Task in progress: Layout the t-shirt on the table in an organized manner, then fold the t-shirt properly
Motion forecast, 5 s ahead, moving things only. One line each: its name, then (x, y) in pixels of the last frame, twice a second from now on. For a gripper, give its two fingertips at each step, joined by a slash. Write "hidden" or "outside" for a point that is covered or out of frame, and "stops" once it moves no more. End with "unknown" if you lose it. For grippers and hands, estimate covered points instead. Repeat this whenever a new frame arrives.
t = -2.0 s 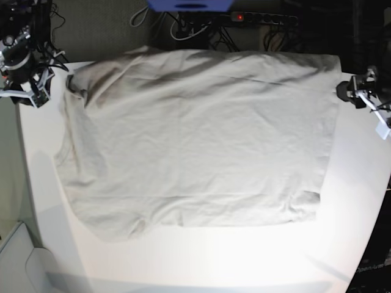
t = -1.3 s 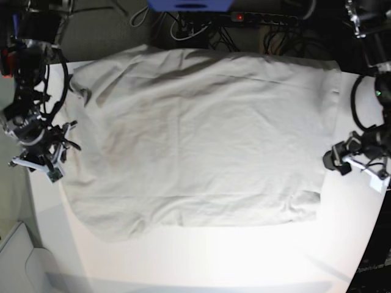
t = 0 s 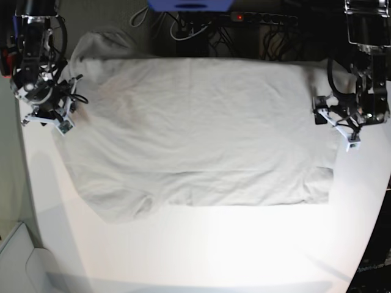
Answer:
light grey t-shirt: (197, 126) (199, 124) (199, 124) (199, 124) (199, 124) (199, 124) (199, 124) (199, 124) (199, 125) (200, 131) (201, 137)
robot's left gripper: (341, 105)/(315, 107) (357, 114)/(331, 119) (340, 109)/(315, 117) (346, 155)/(321, 165) (329, 165)/(305, 173) (330, 178)/(306, 188) (350, 202)/(325, 212) (322, 175)/(311, 178) (313, 147)/(307, 148) (312, 173)/(305, 174) (311, 193)/(305, 195)
robot's right gripper: (73, 111)/(63, 118) (74, 126)/(62, 135) (103, 143)/(92, 151) (98, 179)/(87, 185) (104, 176)/(94, 181) (117, 186)/(107, 190) (117, 213)/(107, 216) (107, 195)/(96, 201) (116, 157)/(113, 159) (117, 179)/(114, 180) (111, 211)/(108, 212)

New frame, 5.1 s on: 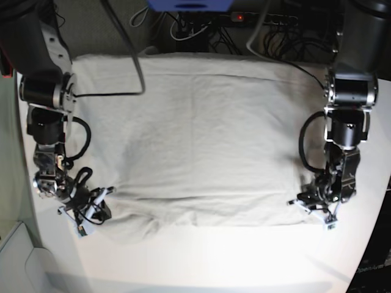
light grey t-shirt: (201, 139) (201, 139) (201, 140) (202, 146) (203, 149) (203, 149) (203, 149) (204, 154) stops
robot's left gripper: (310, 199)/(304, 201) (312, 158)/(305, 159) (315, 148)/(309, 150) (326, 164)/(320, 166) (317, 177)/(311, 179) (335, 152)/(328, 154) (335, 128)/(328, 129) (339, 131)/(333, 133) (343, 131)/(336, 133) (341, 129)/(334, 130) (368, 124)/(357, 128)
robot's right gripper: (109, 216)/(107, 217) (104, 174)/(102, 175) (110, 155)/(107, 156) (109, 178)/(107, 179) (107, 200)/(104, 201) (106, 185)/(103, 187) (112, 148)/(109, 150) (119, 152)/(117, 153) (115, 150)/(112, 151) (107, 158)/(104, 159) (89, 148)/(84, 150)

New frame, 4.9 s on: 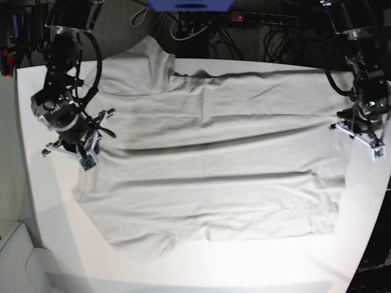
robot's left gripper: (358, 130)/(351, 132) (375, 105)/(348, 103) (372, 89)/(345, 84) (361, 91)/(335, 89) (360, 82)/(335, 83) (351, 82)/(338, 82) (347, 81)/(344, 81) stops
robot's right gripper: (98, 152)/(95, 154) (63, 116)/(42, 121) (71, 96)/(50, 100) (73, 95)/(52, 99) (72, 95)/(51, 99) (72, 95)/(51, 100) (72, 95)/(51, 99) (92, 82)/(70, 88) (104, 79)/(81, 86) (109, 72)/(87, 78) (109, 78)/(101, 81)

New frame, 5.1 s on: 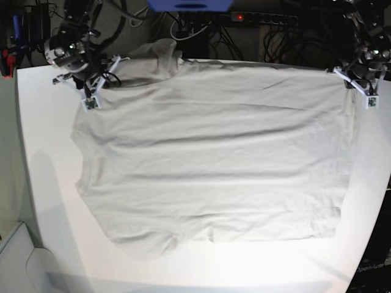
light grey t-shirt: (210, 151) (209, 151) (207, 151) (206, 151) (206, 151) (206, 152) (203, 159) stops
robot's left gripper: (347, 80)/(345, 81) (349, 86)/(346, 86) (353, 99)/(351, 99) (348, 85)/(346, 85) (354, 97)/(352, 97) (332, 115)/(330, 115) (332, 136)/(329, 137) (330, 141)/(328, 142) (348, 132)/(346, 132) (364, 111)/(339, 112) (361, 100)/(337, 101)
robot's right gripper: (106, 80)/(103, 81) (92, 89)/(91, 90) (84, 103)/(82, 103) (84, 105)/(82, 105) (84, 105)/(83, 105) (85, 105)/(83, 105) (85, 107)/(83, 108) (87, 107)/(86, 107) (97, 108)/(96, 108) stops

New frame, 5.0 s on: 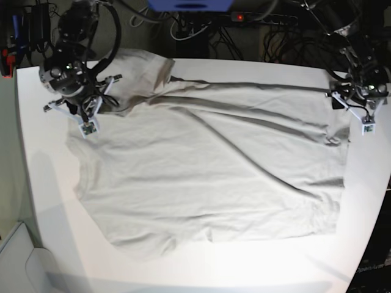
light grey t-shirt: (203, 158) (204, 159) (206, 160) (207, 167) (207, 173) (207, 176) stops
robot's left gripper: (361, 100)/(337, 101) (345, 104)/(343, 104) (359, 114)/(357, 114) (369, 124)/(367, 124) (364, 132)/(363, 132) (359, 145)/(357, 145) (363, 143)/(361, 143) (359, 137)/(357, 138) (358, 144)/(357, 144) (360, 152)/(359, 153) (372, 150)/(349, 156)
robot's right gripper: (96, 109)/(94, 109) (96, 108)/(95, 108) (96, 110)/(94, 111) (93, 128)/(91, 129) (95, 138)/(93, 139) (97, 155)/(95, 155) (101, 159)/(99, 160) (110, 164)/(108, 164) (110, 159)/(108, 160) stops

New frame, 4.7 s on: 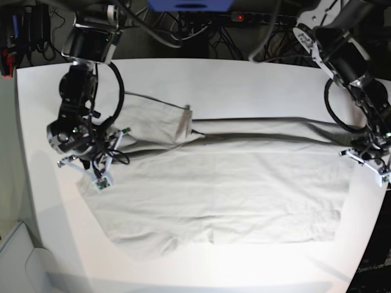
robot's left gripper: (362, 156)/(358, 157) (373, 148)/(350, 154) (376, 126)/(355, 132) (377, 128)/(356, 134) (376, 124)/(355, 131) (380, 122)/(358, 128) (382, 120)/(359, 126) (382, 115)/(359, 121) outside/(363, 120) (381, 128)/(353, 141) (362, 137)/(335, 148)
robot's right gripper: (110, 159)/(108, 160) (111, 157)/(103, 161) (105, 151)/(81, 162) (127, 106)/(103, 116) (137, 99)/(118, 107) (116, 142)/(115, 143) (144, 192)/(143, 193) (143, 214)/(142, 215) (144, 194)/(125, 202) (121, 160)/(98, 169) (90, 143)/(65, 149)

